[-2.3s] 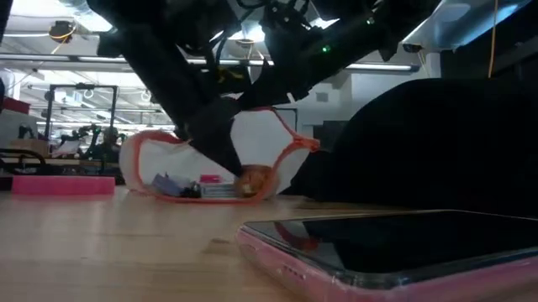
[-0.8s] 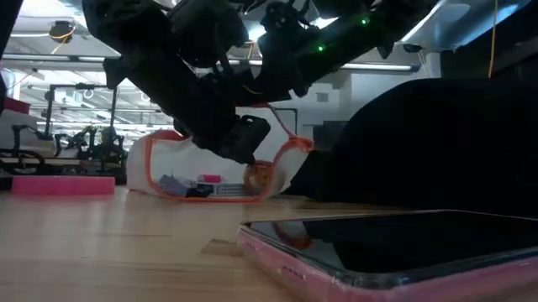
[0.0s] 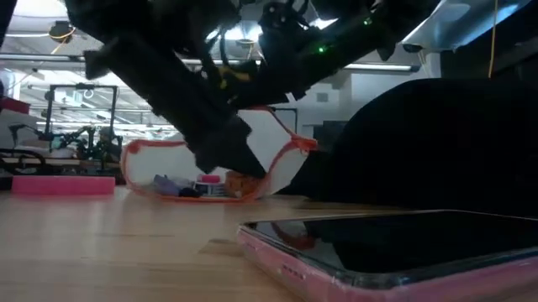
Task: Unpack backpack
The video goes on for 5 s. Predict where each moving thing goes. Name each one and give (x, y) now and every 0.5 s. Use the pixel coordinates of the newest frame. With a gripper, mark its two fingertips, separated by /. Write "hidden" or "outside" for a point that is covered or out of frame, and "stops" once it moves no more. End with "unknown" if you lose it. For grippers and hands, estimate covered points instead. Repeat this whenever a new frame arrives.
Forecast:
white mesh pouch with orange zipper: (219, 159) (222, 161) (223, 161) (221, 159) (219, 156) (208, 151) (202, 148) stops
orange patterned tape roll: (244, 184) (254, 185) (256, 184) (256, 184) (255, 184) (248, 183) (241, 183) stops
small blue and white box: (213, 190) (216, 190) (216, 190) (214, 190) (212, 190) (205, 189) (199, 189) stops
small purple packet: (169, 186) (168, 185) (168, 185) (164, 186) (159, 186) (150, 186) (144, 186) stops
small black item: (189, 193) (189, 192) (190, 192) (188, 193) (186, 194) (176, 194) (168, 194) stops
small pink eraser: (209, 179) hidden hidden hidden (200, 179) (197, 178) (194, 179) stops
left gripper: (264, 178)/(266, 174) (240, 193)/(254, 165) (252, 193)/(273, 160) (258, 168)/(272, 146) (265, 143)/(270, 133) (223, 121)/(226, 116) (136, 111)/(139, 107) (96, 120)/(100, 117) (87, 138)/(93, 134) (79, 146)/(87, 141) (70, 155)/(81, 148)
right gripper: (226, 109)/(224, 104) (223, 118)/(222, 113) (227, 121)/(225, 116) (228, 112)/(227, 107) (230, 103)/(229, 98) (225, 94)/(223, 89) (226, 94)/(224, 89) (227, 96)/(225, 91) stops

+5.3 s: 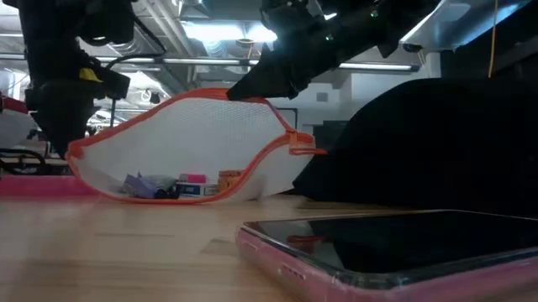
pink flower-shaped plastic ring: (50, 186) (49, 186) (49, 186) (48, 186) (46, 182) (48, 159) (57, 116) (130, 60) (161, 98) (177, 159) (198, 157)
left gripper: (65, 160)/(77, 153) (61, 179)/(75, 168) (63, 192)/(77, 180) (66, 197)/(80, 184) (59, 194)/(72, 182) (52, 168)/(63, 156) (64, 117)/(71, 105) (122, 36)/(143, 30) (147, 81)/(175, 60) (162, 159)/(191, 122) (190, 164)/(202, 135)
right gripper: (229, 99)/(227, 94) (229, 99)/(227, 94) (229, 99)/(227, 94) (229, 99)/(227, 94) (229, 99)/(227, 94) (229, 99)/(227, 94) (230, 100)/(229, 95) (234, 93)/(218, 81) (239, 82)/(226, 70) (241, 71)/(238, 61) (235, 66)/(233, 58)

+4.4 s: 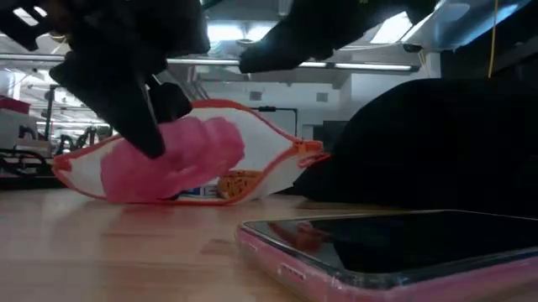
white mesh pouch with orange zipper: (192, 156) (198, 151) (202, 147) (204, 144) (202, 145) (197, 145) (187, 157) (185, 159) (185, 159) (189, 153) (193, 144)
pink flower-shaped plastic ring: (172, 159) (194, 157) (206, 160) (204, 170) (197, 170) (187, 170) (186, 170) (186, 170) (186, 170) (180, 170) (169, 166)
orange patterned tape roll: (240, 184) (239, 184) (240, 184) (242, 185) (242, 184) (240, 184) (241, 184) (241, 185) (241, 185) (233, 182) (216, 176)
small blue and white box: (198, 190) (198, 190) (198, 191) (199, 191) (199, 191) (198, 190) (198, 190) (198, 190) (198, 190) (189, 189) (173, 186)
small purple packet: hidden hidden (140, 186) (142, 185) (141, 185) (139, 186) (138, 186) (138, 186) (138, 186) (130, 186) (117, 185)
small black item: (166, 194) (166, 194) (166, 194) (166, 194) (166, 193) (166, 193) (166, 193) (166, 193) (166, 193) (159, 192) (145, 191)
left gripper: (156, 158)/(188, 119) (185, 163)/(200, 132) (204, 167)/(209, 144) (211, 170)/(216, 155) (216, 145)/(218, 128) (221, 103)/(218, 81) (224, 99)/(226, 91) (234, 98)/(238, 93) (239, 99)/(243, 93) (239, 89)/(251, 77) (240, 77)/(262, 57)
right gripper: (242, 72)/(240, 61) (236, 67)/(234, 59) (230, 84)/(227, 77) (222, 136)/(218, 128) (220, 133)/(216, 126) (219, 125)/(216, 120) (305, 145)/(288, 116) (315, 154)/(302, 128) (306, 157)/(301, 143) (284, 136)/(281, 128) (256, 100)/(254, 95)

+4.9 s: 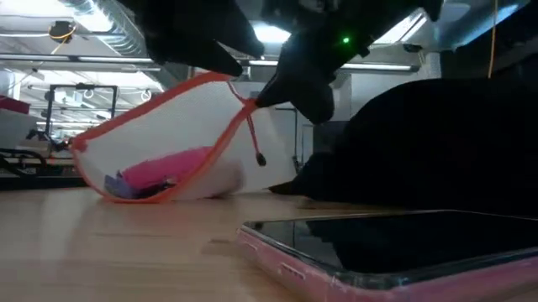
white mesh pouch with orange zipper: (195, 145) (185, 139) (183, 130) (181, 124) (182, 123) (184, 124) (188, 131) (192, 137) (197, 142) (197, 142) (189, 141)
pink flower-shaped plastic ring: (172, 169) (156, 156) (146, 148) (142, 139) (142, 140) (143, 144) (147, 151) (150, 156) (155, 159) (156, 159) (149, 158)
orange patterned tape roll: (221, 179) (196, 167) (178, 166) (174, 161) (175, 161) (176, 164) (176, 172) (175, 178) (177, 181) (181, 182) (176, 183)
small blue and white box: (177, 187) (154, 183) hidden hidden hidden hidden hidden hidden hidden hidden hidden
small purple packet: (120, 186) (105, 181) (102, 185) (96, 173) (96, 174) (97, 179) (100, 183) (99, 184) (103, 185) (106, 186) (95, 186)
small black item: (149, 191) (129, 188) (125, 189) (121, 182) (120, 181) (120, 184) (124, 189) (128, 192) (134, 194) (139, 194) (130, 195)
left gripper: (240, 75)/(262, 55) (237, 88)/(260, 66) (235, 89)/(262, 70) (226, 86)/(252, 76) (228, 83)/(244, 78) (233, 81)/(238, 76) (225, 86)/(230, 81) (214, 93)/(218, 89) (203, 99)/(207, 94) (213, 95)/(218, 90) (232, 96)/(239, 90)
right gripper: (258, 107)/(256, 102) (250, 76)/(247, 71) (249, 48)/(246, 43) (243, 39)/(241, 34) (242, 38)/(240, 33) (243, 39)/(240, 34) (257, 58)/(254, 53) (272, 78)/(268, 73) (287, 95)/(283, 90) (287, 97)/(283, 92) (275, 85)/(271, 80)

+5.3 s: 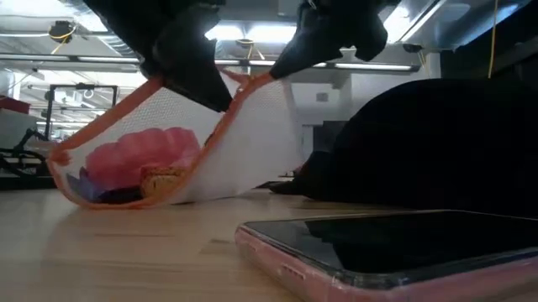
white mesh pouch with orange zipper: (187, 143) (186, 143) (184, 139) (181, 134) (180, 133) (179, 133) (178, 131) (183, 129) (185, 133) (190, 138) (195, 142)
pink flower-shaped plastic ring: (143, 158) (142, 158) (141, 157) (139, 155) (139, 154) (139, 154) (141, 153) (148, 155) (149, 157) (152, 157) (155, 158)
orange patterned tape roll: (166, 182) (166, 181) (164, 180) (159, 175) (157, 174) (157, 174) (160, 175) (166, 176) (170, 178) (174, 181) (177, 182)
small purple packet: (86, 185) (85, 185) (84, 185) (83, 186) (83, 186) (83, 186) (88, 184) (100, 186) stops
small black item: (121, 195) (120, 195) (120, 195) (115, 194) (113, 194) (113, 194) (115, 192) (123, 193) (127, 194) (130, 193) (132, 193)
left gripper: (222, 112)/(232, 102) (219, 115)/(239, 109) (213, 72)/(234, 59) (223, 53)/(244, 19) (221, 81)/(242, 55) (216, 118)/(236, 107) (218, 128)/(241, 125) (223, 123)/(244, 123) (225, 124)/(236, 120) (215, 120)/(223, 115) (206, 118)/(212, 113)
right gripper: (274, 78)/(270, 73) (272, 76)/(268, 71) (269, 71)/(265, 66) (255, 59)/(251, 54) (251, 56)/(248, 51) (251, 55)/(247, 50) (250, 55)/(246, 50) (250, 55)/(246, 50) (252, 58)/(249, 53) (268, 75)/(264, 70) (285, 94)/(281, 89)

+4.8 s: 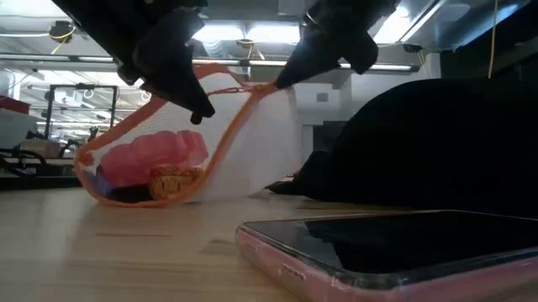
white mesh pouch with orange zipper: (192, 141) (198, 143) (203, 150) (216, 155) (216, 151) (213, 149) (212, 149) (210, 148) (208, 149) (208, 159) (192, 158)
pink flower-shaped plastic ring: (154, 158) (156, 158) (159, 158) (176, 158) (172, 148) (170, 144) (175, 146) (177, 147) (176, 152) (172, 167) (154, 169)
orange patterned tape roll: (177, 182) (178, 183) (182, 182) (197, 179) (196, 175) (190, 173) (191, 173) (192, 173) (192, 174) (189, 181) (175, 183)
small purple packet: (99, 182) (101, 182) (108, 183) (133, 182) (137, 175) (133, 168) (136, 165) (134, 164) (130, 166) hidden hidden
small black item: (131, 193) (133, 193) (138, 192) (157, 190) (158, 180) (152, 168) (150, 161) (146, 155) (140, 159) (128, 180) (98, 179)
left gripper: (208, 117)/(214, 112) (203, 120)/(208, 115) (197, 118)/(202, 113) (187, 122)/(192, 117) (140, 108)/(145, 103) (96, 97)/(101, 92) (80, 98)/(85, 92) (72, 96)/(77, 91) (25, 113)/(32, 109) (13, 123)/(22, 116) (84, 110)/(94, 106)
right gripper: (279, 88)/(275, 83) (294, 102)/(290, 97) (314, 114)/(309, 109) (332, 117)/(327, 112) (337, 111)/(332, 106) (336, 111)/(331, 106) (330, 110)/(325, 105) (324, 108)/(319, 103) (322, 110)/(317, 105) (307, 104)/(302, 99) (280, 94)/(275, 89)

